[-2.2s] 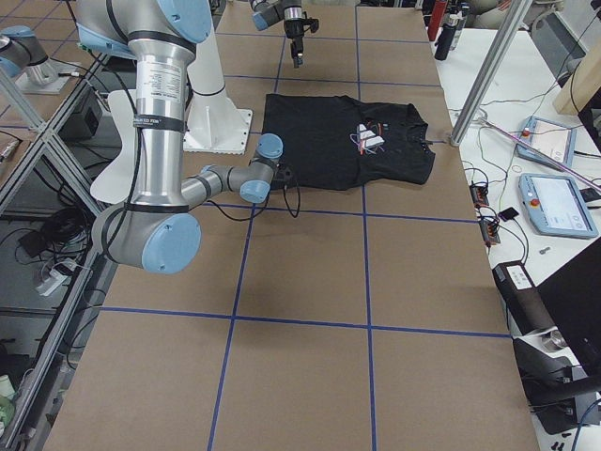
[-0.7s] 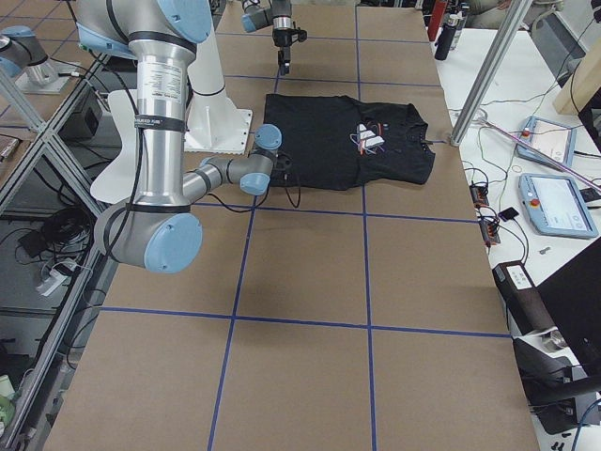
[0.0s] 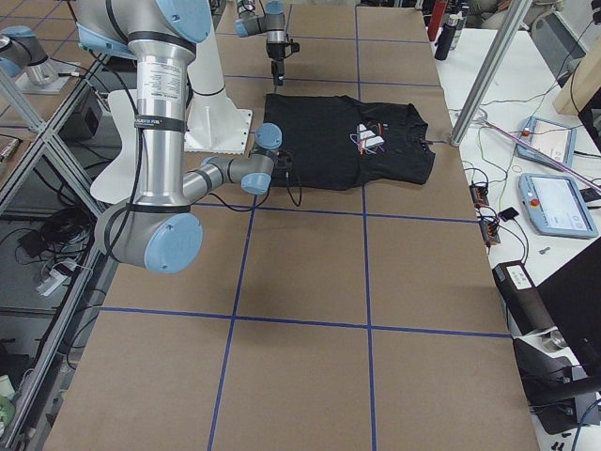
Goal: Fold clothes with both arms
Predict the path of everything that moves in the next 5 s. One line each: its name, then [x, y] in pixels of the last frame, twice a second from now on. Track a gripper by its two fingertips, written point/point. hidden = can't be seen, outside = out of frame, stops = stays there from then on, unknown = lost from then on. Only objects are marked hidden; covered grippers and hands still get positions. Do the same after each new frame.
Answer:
black t-shirt: [345, 142] [345, 142] [345, 142] [345, 142] [345, 142] [345, 142] [333, 140] [313, 137] [294, 134] [294, 133] [306, 136]
robot's left gripper: [276, 87]/[280, 87] [274, 92]/[278, 93] [272, 94]/[275, 96] [269, 95]/[272, 98] [270, 97]/[272, 99] [271, 99]/[271, 99] [270, 89]/[270, 89] [255, 77]/[255, 77] [230, 63]/[230, 63] [239, 59]/[239, 58] [265, 49]/[265, 49]
robot's right gripper: [259, 173]/[259, 173] [260, 172]/[260, 173] [262, 172]/[262, 172] [262, 171]/[262, 171] [262, 171]/[262, 171] [262, 171]/[262, 171] [258, 167]/[258, 168] [235, 159]/[235, 159] [215, 149]/[215, 149] [229, 147]/[229, 147] [268, 144]/[268, 145]

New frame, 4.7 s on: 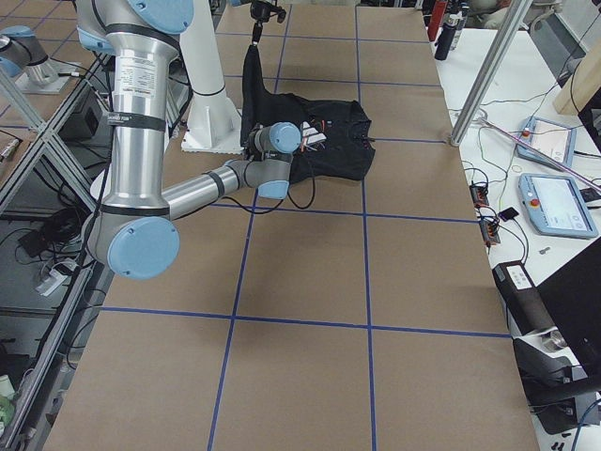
black t-shirt: [300, 135] [311, 136] [319, 137] [323, 136] [326, 135] [329, 135] [331, 138] [333, 141] stops
robot's left gripper: [253, 54]/[253, 54] [280, 49]/[280, 49] [309, 66]/[309, 66] [324, 70]/[324, 70] [340, 73]/[340, 73] [352, 79]/[352, 79] [356, 85]/[357, 85] [357, 85]/[357, 85] [358, 85]/[358, 85] [357, 84]/[359, 84] [354, 80]/[361, 79]
robot's right gripper: [247, 145]/[246, 145] [290, 146]/[290, 146] [323, 149]/[323, 150] [341, 155]/[341, 155] [351, 157]/[351, 157] [362, 161]/[362, 161] [369, 174]/[368, 174] [371, 181]/[371, 182] [372, 171]/[372, 172] [369, 166]/[368, 167] [370, 154]/[362, 171]

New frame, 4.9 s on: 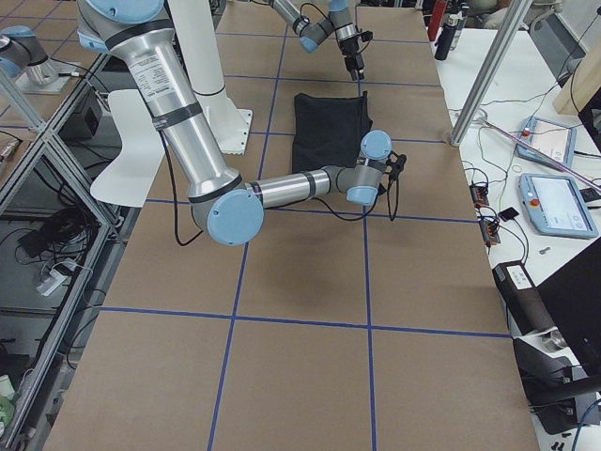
black t-shirt: [334, 143] [334, 143] [334, 143] [334, 143] [333, 143] [327, 142] [320, 142] [311, 143] [300, 144] stops
robot's left gripper: [355, 81]/[361, 80] [354, 77]/[360, 76] [353, 73]/[359, 71] [352, 71]/[359, 69] [352, 71]/[358, 69] [352, 71]/[358, 69] [352, 71]/[358, 69] [351, 72]/[358, 70] [347, 75]/[353, 73] [332, 80]/[338, 80] [317, 79]/[323, 81]
robot's right gripper: [371, 158]/[365, 170] [350, 152]/[340, 174] [316, 165]/[306, 186] [305, 171]/[296, 191] [303, 172]/[295, 189] [296, 177]/[295, 180] [272, 161]/[272, 161] [241, 137]/[240, 138] [246, 122]/[242, 137] [273, 116]/[267, 139] [283, 115]/[277, 139]

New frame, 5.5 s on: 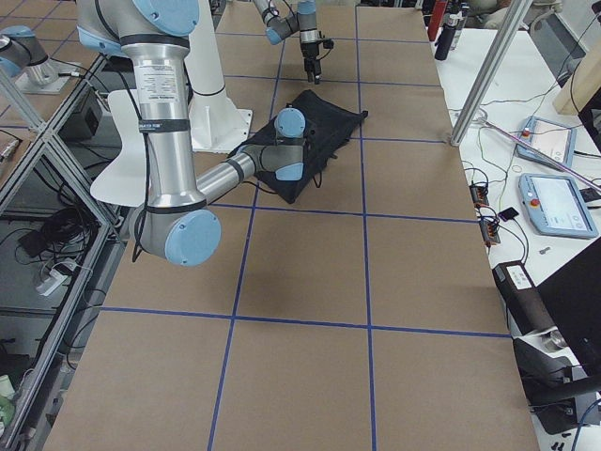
black t-shirt: [299, 144] [299, 144] [299, 144] [299, 144] [299, 144] [299, 143] [301, 142] [310, 137] [320, 133] [328, 133] [336, 133]
robot's left gripper: [310, 83]/[316, 85] [306, 87]/[312, 90] [305, 91]/[311, 94] [305, 92]/[310, 95] [304, 93]/[309, 96] [304, 95]/[308, 97] [305, 95]/[305, 95] [319, 88]/[319, 88] [354, 91]/[354, 92] [384, 97]/[385, 97] [395, 101]/[395, 101]
robot's right gripper: [286, 114]/[280, 138] [288, 114]/[282, 138] [289, 114]/[283, 138] [290, 114]/[283, 138] [290, 114]/[284, 138] [291, 114]/[285, 138] [293, 114]/[287, 138] [295, 115]/[289, 139] [299, 115]/[292, 139] [304, 116]/[297, 140] [308, 117]/[301, 141]

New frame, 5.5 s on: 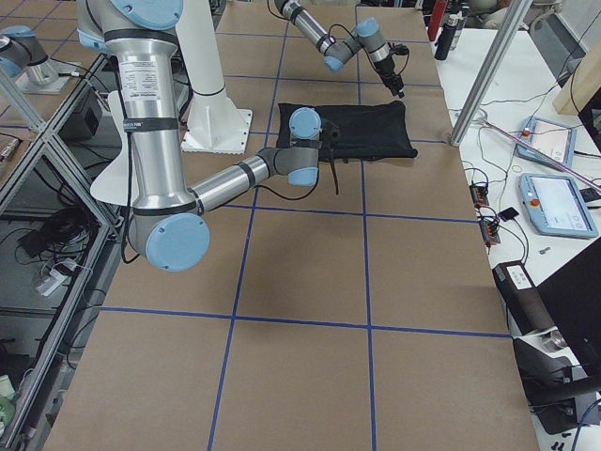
robot's left gripper: [395, 96]/[400, 97] [389, 79]/[398, 80] [376, 69]/[383, 68] [369, 66]/[376, 64] stops
robot's right gripper: [312, 119]/[306, 144] [319, 127]/[316, 151] [314, 132]/[315, 153] [299, 138]/[302, 153] [295, 145]/[300, 158] [294, 151]/[300, 164] [294, 154]/[299, 166] [297, 156]/[302, 168] [300, 161]/[305, 173] [299, 159]/[304, 171] [298, 149]/[304, 162]

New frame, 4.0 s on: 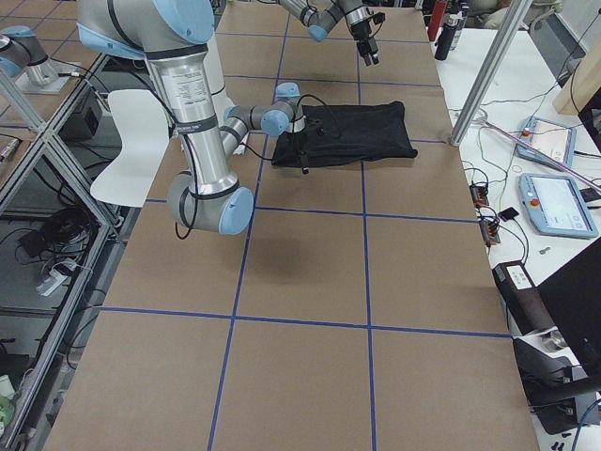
robot's right gripper: [299, 161]/[305, 173] [299, 159]/[304, 171] [298, 149]/[304, 161] [295, 150]/[301, 162] [296, 154]/[302, 166] [300, 157]/[306, 169] [303, 161]/[309, 173] [304, 164]/[311, 175] [308, 155]/[314, 168] [309, 147]/[316, 159] [309, 150]/[316, 162]

